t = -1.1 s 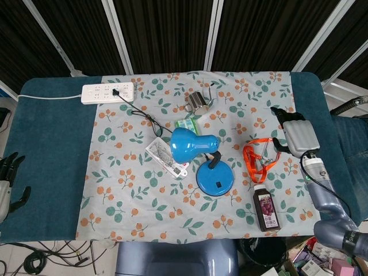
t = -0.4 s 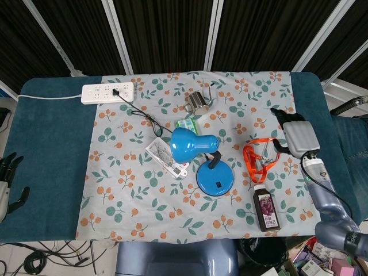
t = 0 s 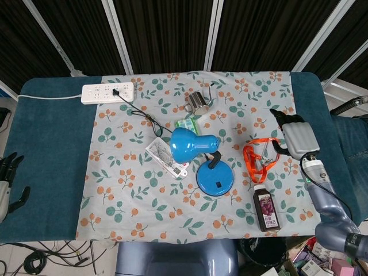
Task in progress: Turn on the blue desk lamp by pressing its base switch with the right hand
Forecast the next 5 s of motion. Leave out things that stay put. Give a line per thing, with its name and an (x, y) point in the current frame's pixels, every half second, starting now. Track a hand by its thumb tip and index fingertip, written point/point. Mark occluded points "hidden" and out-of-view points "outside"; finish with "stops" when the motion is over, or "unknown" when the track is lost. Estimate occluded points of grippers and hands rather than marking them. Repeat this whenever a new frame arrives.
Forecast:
right robot hand: (274, 141)/(270, 109) (275, 160)/(270, 131) (271, 184)/(263, 161) (246, 195)/(237, 174) (231, 201)/(221, 182) (228, 202)/(218, 185) (227, 200)/(218, 183) (227, 200)/(218, 184) (229, 201)/(219, 185) (229, 203)/(219, 185) (240, 186)/(232, 169)

